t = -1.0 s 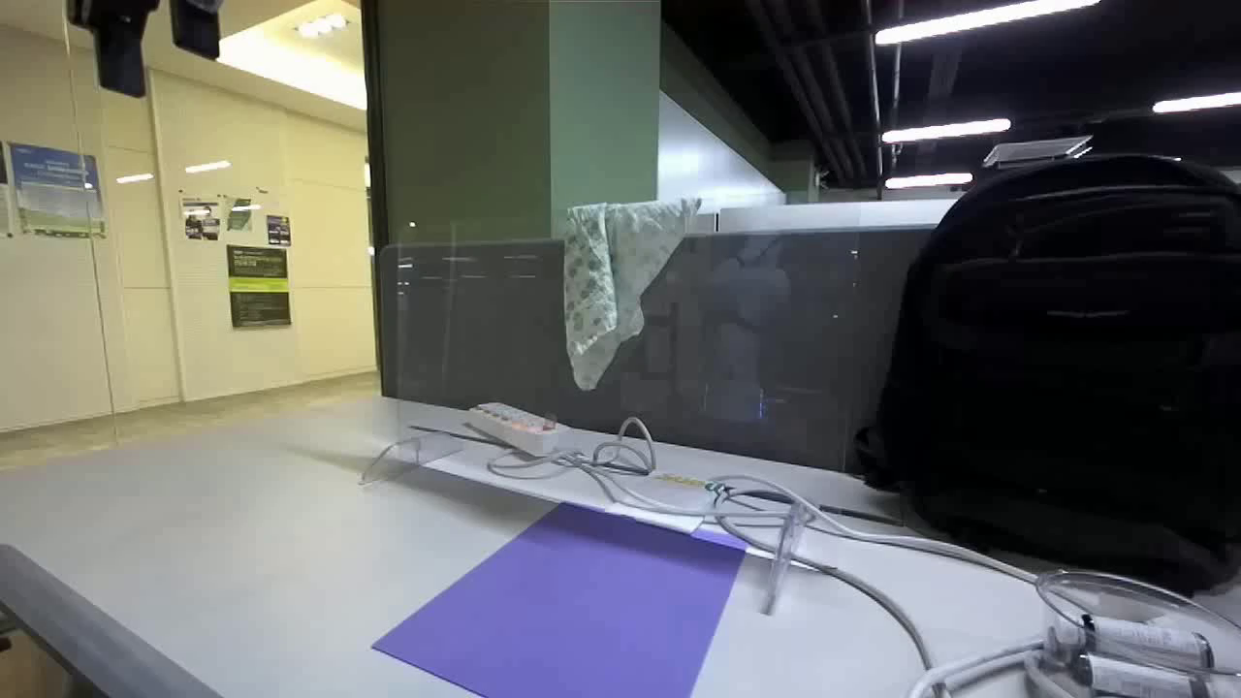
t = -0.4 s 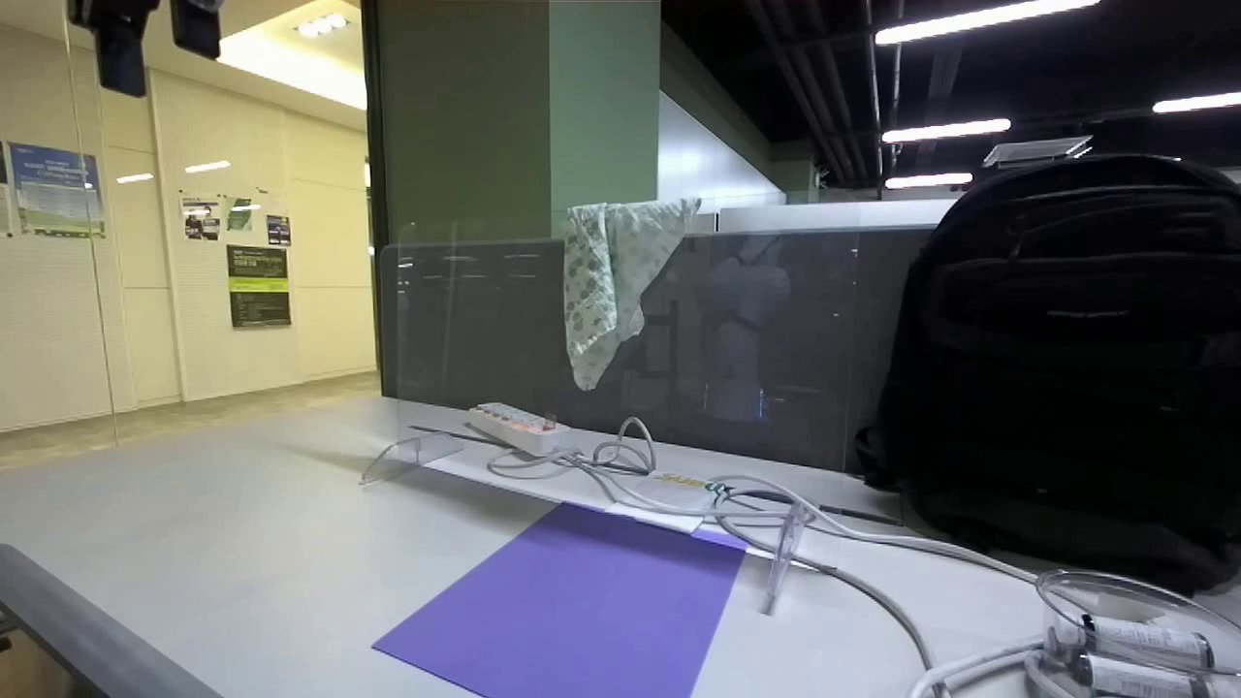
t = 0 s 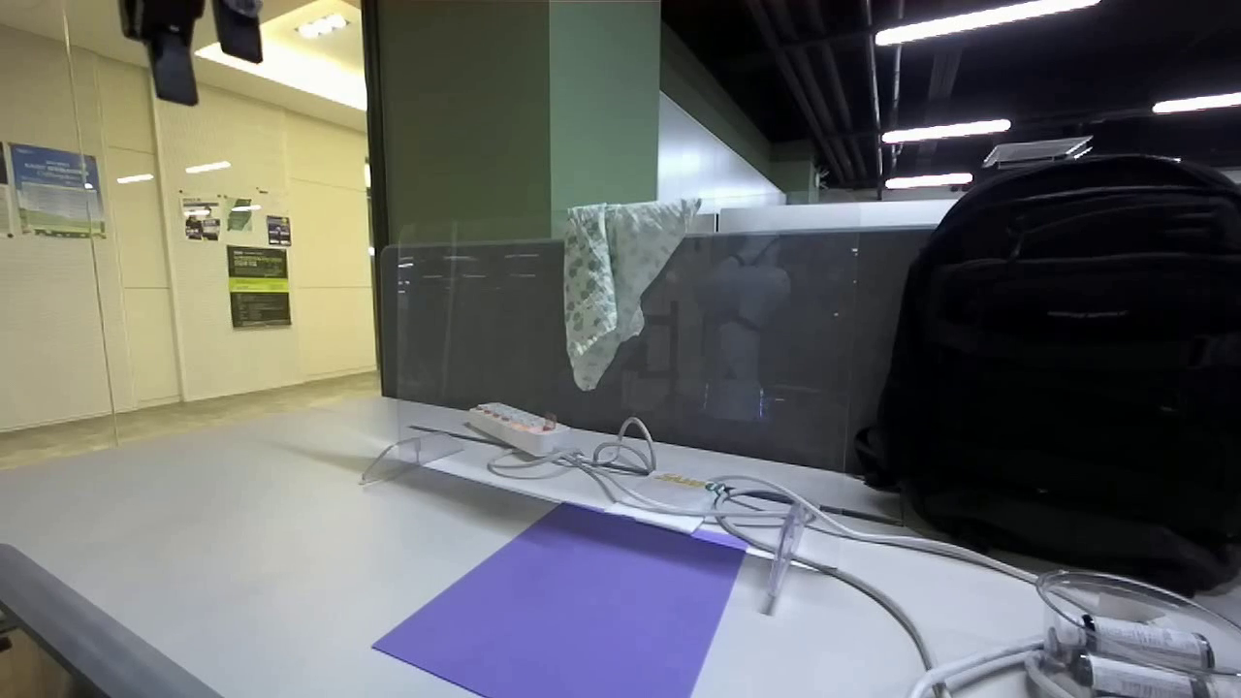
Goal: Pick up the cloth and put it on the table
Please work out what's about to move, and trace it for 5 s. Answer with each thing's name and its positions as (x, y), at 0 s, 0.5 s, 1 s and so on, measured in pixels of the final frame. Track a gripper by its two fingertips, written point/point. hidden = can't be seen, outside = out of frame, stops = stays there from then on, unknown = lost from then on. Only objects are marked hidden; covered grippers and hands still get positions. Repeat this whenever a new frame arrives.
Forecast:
gripper: (248, 58)/(185, 98) (525, 28)/(457, 93) (675, 110)/(592, 137) (683, 130)/(601, 152) (639, 179)/(557, 188) (630, 226)/(548, 230) (661, 233)/(584, 243) (641, 252)/(573, 262) (623, 262)/(592, 266) (615, 273)/(615, 273) (622, 291)/(597, 292)

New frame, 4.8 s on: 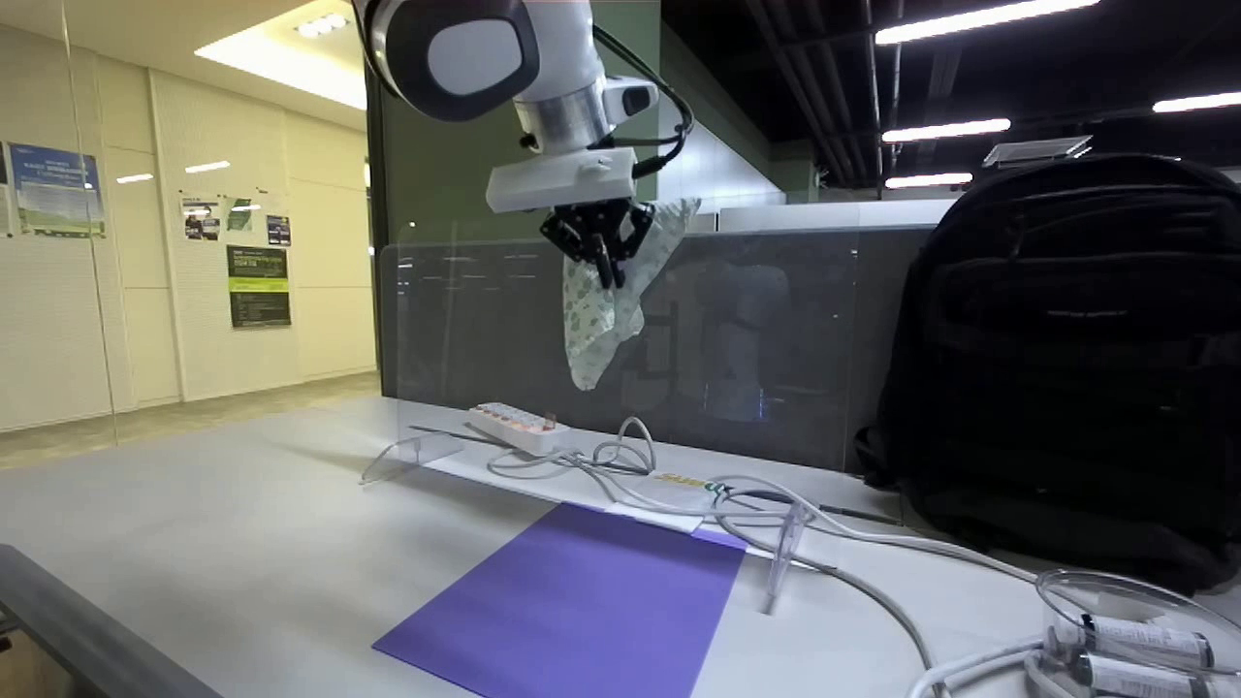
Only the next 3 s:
pale green patterned cloth: (620, 279) (614, 283) (609, 285) (614, 284) (618, 282) (613, 296) (591, 334)
gripper: (620, 284)/(610, 285) (622, 302)/(575, 303) (615, 302)/(546, 304) (592, 316)/(538, 317) (592, 309)/(574, 310) (586, 323)/(585, 323) (475, 386)/(474, 385)

